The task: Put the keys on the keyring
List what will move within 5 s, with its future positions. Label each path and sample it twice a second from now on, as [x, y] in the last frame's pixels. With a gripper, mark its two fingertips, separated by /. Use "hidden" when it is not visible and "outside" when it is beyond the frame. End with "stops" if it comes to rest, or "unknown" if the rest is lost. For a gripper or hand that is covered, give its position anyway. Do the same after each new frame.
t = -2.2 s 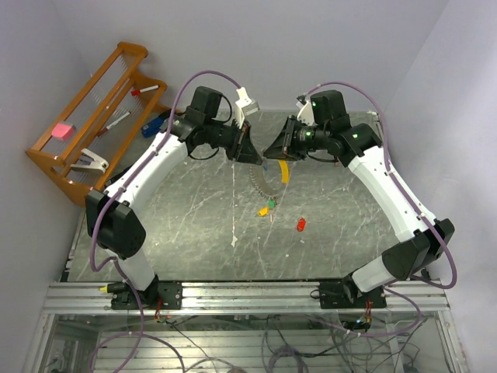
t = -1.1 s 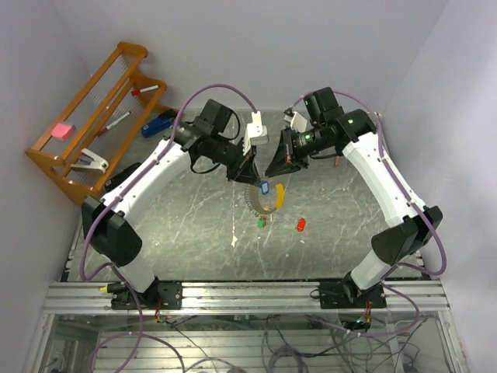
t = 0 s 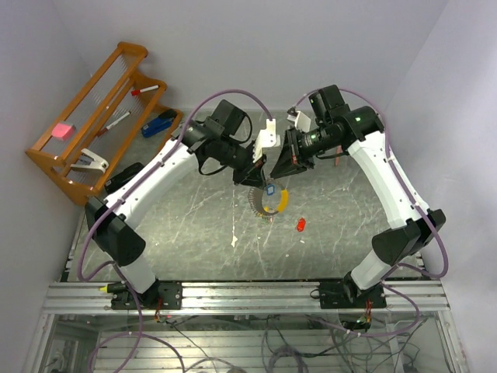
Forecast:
large metal keyring with yellow grip: [268, 199] [267, 205] [265, 210] [267, 204] [269, 204] [268, 200] [270, 201] [270, 199] [268, 193] stops
key with blue tag: [270, 189] [270, 196] [269, 201] [272, 192] [272, 193] [272, 190] [273, 189] [272, 189] [270, 185] [269, 178] [269, 178]
key with green tag: [264, 217] [261, 229] [261, 232] [268, 224] [269, 225] [267, 224] [263, 227] [267, 226] [270, 223] stops
key with red tag: [269, 218] [264, 230] [264, 233] [270, 224] [271, 225] [269, 223] [267, 228] [271, 226] [274, 222] stops
robot's left gripper: [266, 187]/[266, 187] [264, 194]/[264, 194] [263, 198]/[263, 198] [265, 189]/[265, 189] [267, 189]/[267, 189] [267, 186]/[267, 186] [268, 188]/[268, 188] [263, 179]/[263, 179] stops
robot's right gripper: [272, 175]/[273, 176] [276, 177]/[276, 178] [277, 180]/[280, 181] [275, 184]/[278, 186] [274, 184]/[278, 185] [275, 178]/[276, 179] [273, 165]/[274, 165] [276, 173]/[278, 174] [269, 174]/[275, 177] [271, 168]/[276, 170] [270, 165]/[271, 166]

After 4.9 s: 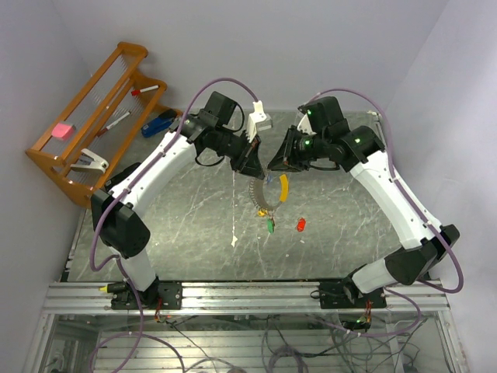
large metal keyring with yellow grip: [268, 191] [268, 191] [266, 193] [265, 193] [266, 192] [267, 191] [270, 187] [267, 178] [260, 167] [258, 162] [271, 170]
key with blue tag: [269, 178] [268, 178] [266, 180] [265, 181] [266, 181] [266, 181] [270, 178] [267, 170] [259, 160] [256, 153] [268, 163]
key with green tag: [269, 224] [267, 216] [264, 220] [264, 213] [264, 215] [264, 220] [264, 208] [262, 199] [257, 187] [259, 180] [285, 197]
key with red tag: [273, 222] [271, 216] [269, 218] [270, 213] [268, 215] [267, 221] [269, 208] [266, 200] [260, 189] [261, 181] [287, 196]
robot's left gripper: [265, 177]/[265, 177] [265, 177]/[265, 177] [262, 178]/[262, 178] [260, 179]/[260, 179] [265, 179]/[265, 179] [264, 177]/[264, 177] [267, 174]/[267, 174] [269, 174]/[269, 174] [266, 169]/[266, 169] [257, 153]/[257, 153] [270, 160]/[270, 160]
robot's right gripper: [269, 166]/[272, 167] [269, 163]/[270, 163] [267, 168]/[267, 168] [268, 174]/[269, 174] [272, 169]/[273, 169] [270, 172]/[270, 172] [272, 167]/[272, 168] [270, 151]/[271, 156] [288, 131]/[292, 140] [293, 163]/[303, 164] [278, 162]/[281, 160]

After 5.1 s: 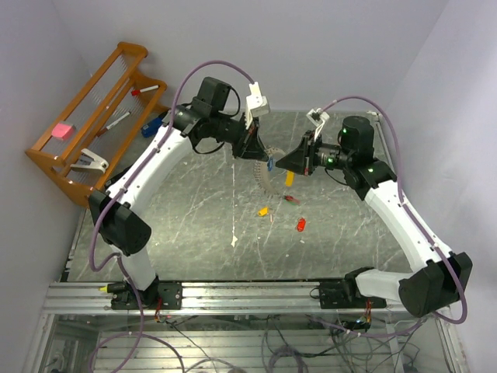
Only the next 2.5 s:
large metal keyring with yellow grip: [273, 172] [279, 146] [280, 178] [284, 175] [281, 166] [306, 173]
key with blue tag: [270, 164] [271, 142] [262, 168] [271, 170] hidden [298, 157]
key with green tag: [289, 199] [281, 171] [295, 197] [290, 196] [275, 188] [291, 190]
key with red tag: [290, 198] [284, 171] [290, 206] [296, 197] [290, 184] [304, 189]
robot's left gripper: [269, 159]/[269, 159] [246, 136]/[252, 149] [216, 116]/[227, 130] [203, 115]/[217, 127] [200, 118]/[215, 128] [201, 122]/[216, 133]
robot's right gripper: [277, 162]/[278, 161] [278, 141]/[279, 140] [277, 169]/[278, 168] [284, 165]/[285, 165] [277, 161]/[278, 161] [304, 153]/[327, 158]

